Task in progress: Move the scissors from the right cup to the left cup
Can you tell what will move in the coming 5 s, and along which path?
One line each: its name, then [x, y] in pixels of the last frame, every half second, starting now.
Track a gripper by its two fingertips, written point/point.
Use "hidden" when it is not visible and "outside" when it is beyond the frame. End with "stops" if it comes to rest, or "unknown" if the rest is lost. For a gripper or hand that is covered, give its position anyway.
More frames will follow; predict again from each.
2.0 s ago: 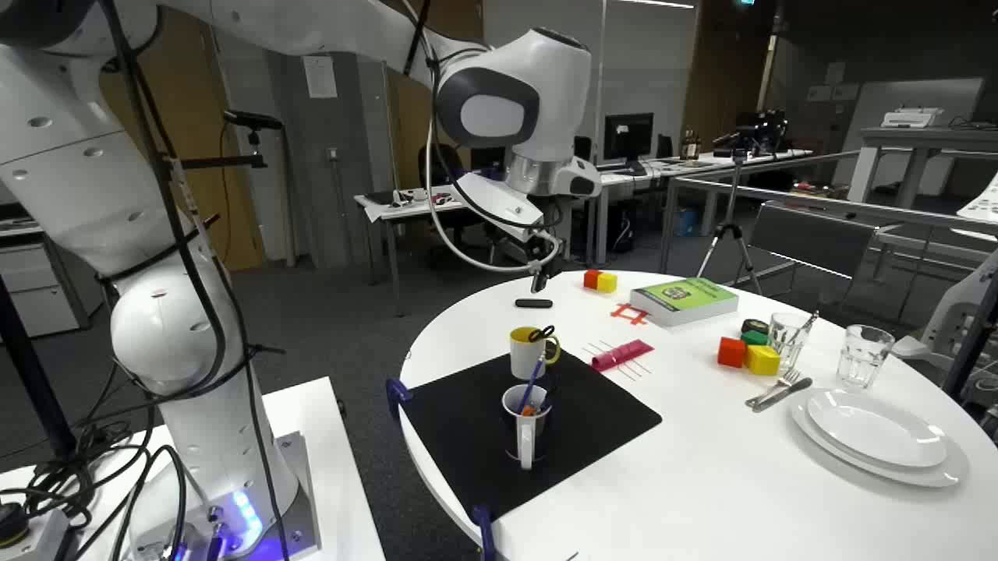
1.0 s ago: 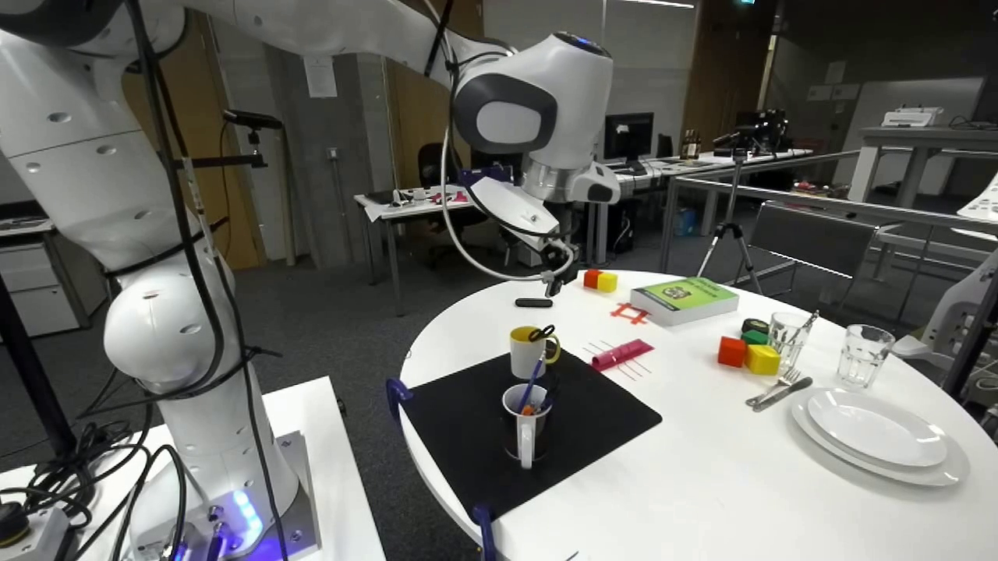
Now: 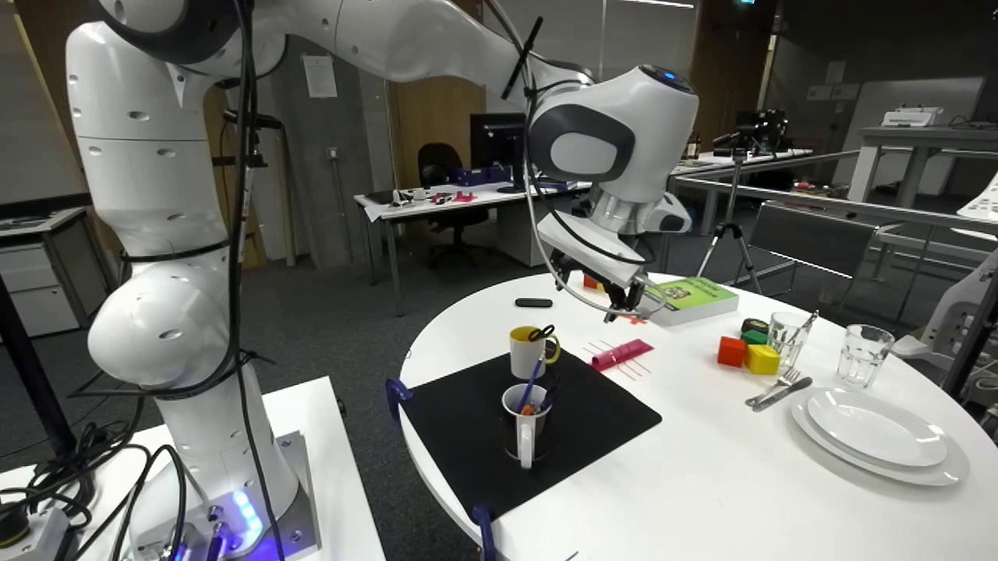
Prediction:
gripper: [607, 322]/[563, 293] [614, 335]/[571, 303] [615, 340]/[570, 312] [599, 357]/[551, 335] [591, 362]/[543, 342] [590, 361]/[542, 342] [587, 359]/[539, 345] [596, 370]/[547, 361] [590, 373]/[542, 363] [585, 377]/[545, 370] [566, 384]/[554, 382]

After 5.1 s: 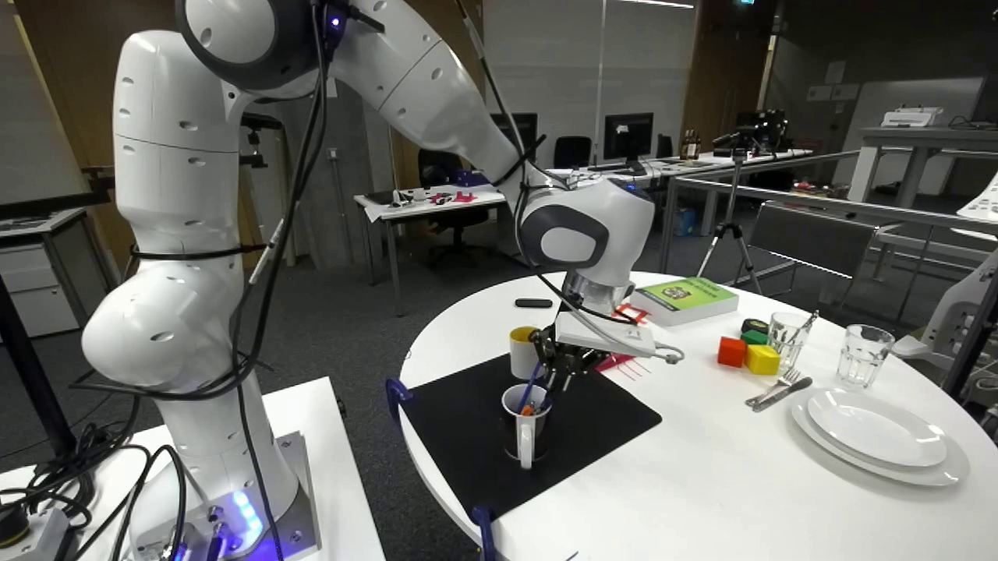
small black-handled scissors: [536, 418] [536, 418] [537, 415] [539, 410] [542, 398] [546, 379] [550, 359] [562, 335] [558, 317] [552, 303] [554, 298]
gripper: [563, 389]/[550, 386] [551, 396]/[542, 394] [548, 395]/[545, 394] [552, 390]/[548, 389] [560, 378]/[556, 377] [560, 356]/[556, 355] [564, 338]/[560, 337] [574, 317]/[570, 317] [568, 299]/[564, 299] [558, 289]/[554, 289] [559, 282]/[555, 282]

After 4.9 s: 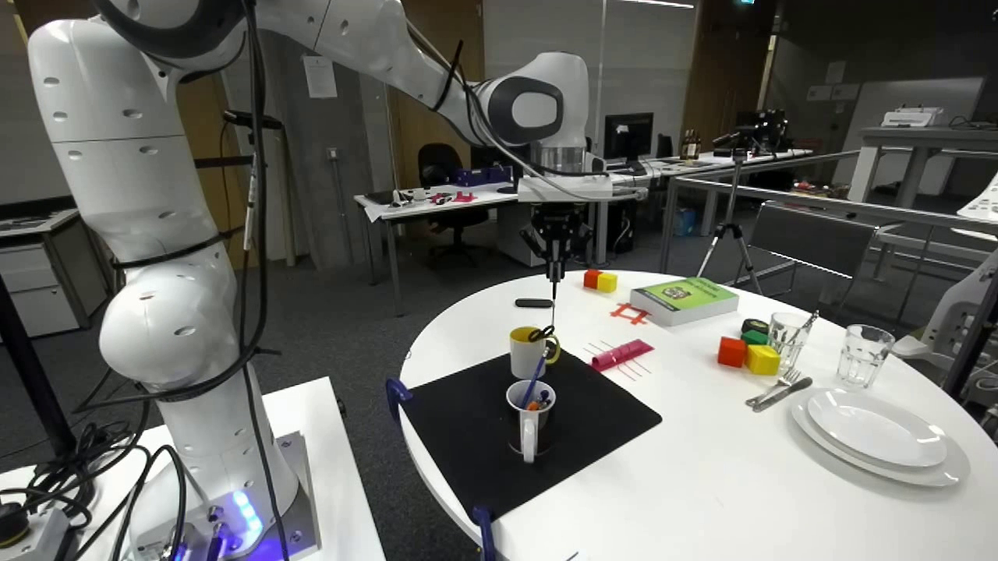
small black-handled scissors: [554, 298] [554, 298] [556, 293] [558, 286] [556, 279] [553, 279] [549, 288] [539, 293] [536, 293] [529, 293] [527, 297]
gripper: [559, 282]/[555, 282] [559, 282]/[555, 282] [562, 277]/[558, 277] [556, 266]/[553, 266] [551, 260]/[549, 259] [547, 261]/[545, 260] [544, 272]/[542, 270] [536, 278]/[535, 277] [533, 277]/[532, 275] stops

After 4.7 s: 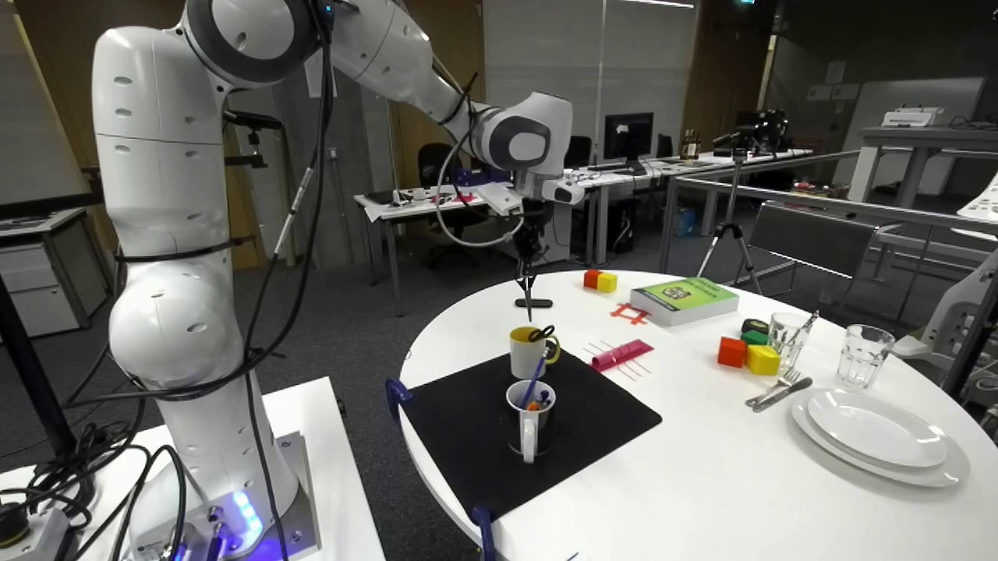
small black-handled scissors: [527, 295] [527, 299] [525, 311] [524, 322] [526, 326] [527, 328] [526, 333] [526, 336] [526, 343] stops
gripper: [525, 277]/[524, 275] [526, 282]/[525, 280] [526, 293]/[524, 292] [524, 306]/[522, 304] [527, 308]/[526, 306] [528, 311]/[527, 309] [527, 318]/[525, 316] [527, 322]/[525, 320] [533, 328]/[522, 316] [543, 324]/[523, 302] [551, 308]/[528, 287]

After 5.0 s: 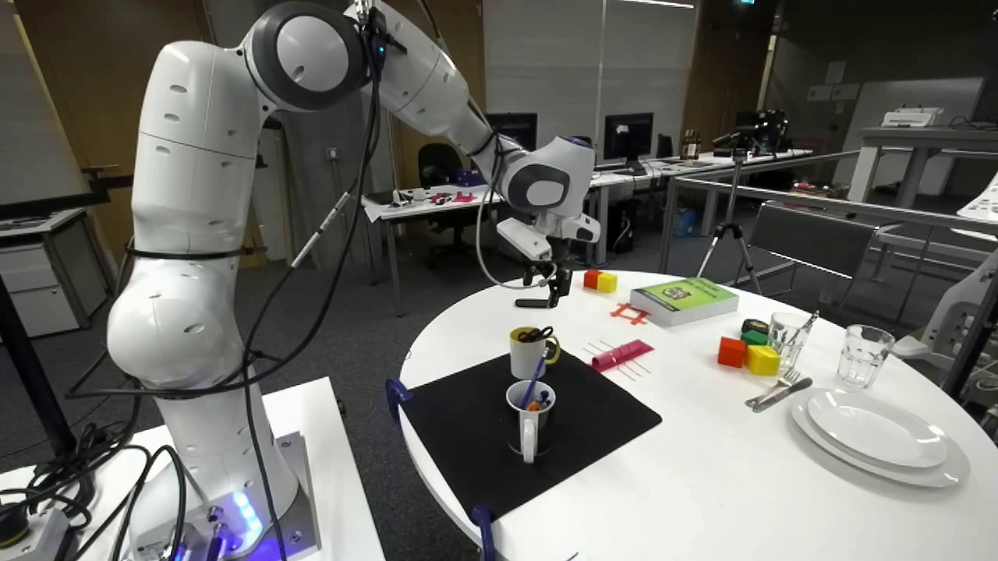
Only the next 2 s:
gripper: [551, 308]/[528, 287] [559, 288]/[533, 270] [572, 267]/[542, 254] [575, 256]/[543, 244] [575, 247]/[543, 237]

